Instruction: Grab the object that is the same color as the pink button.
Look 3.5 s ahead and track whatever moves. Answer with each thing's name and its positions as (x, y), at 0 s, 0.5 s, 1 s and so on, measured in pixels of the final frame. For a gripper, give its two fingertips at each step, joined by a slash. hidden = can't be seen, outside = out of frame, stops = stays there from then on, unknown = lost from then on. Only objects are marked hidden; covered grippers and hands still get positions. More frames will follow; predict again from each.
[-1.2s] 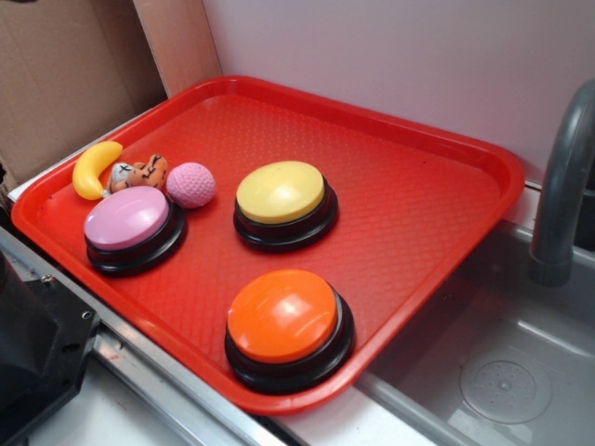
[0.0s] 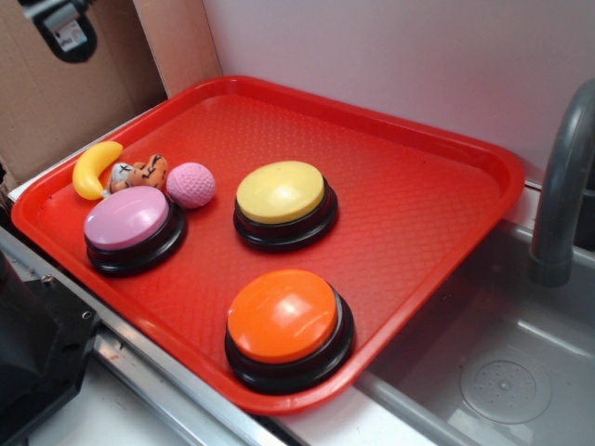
pink golf ball: (191, 185) (191, 185) (191, 185) (192, 184) (191, 184) (177, 176) (157, 164) (147, 103)
robot's right gripper: (76, 25)/(93, 49) (146, 70)/(149, 105) (175, 113)/(182, 153) (186, 153)/(195, 191) (194, 174)/(203, 206) (190, 183)/(198, 204) (164, 158)/(180, 171) (148, 81)/(174, 90)

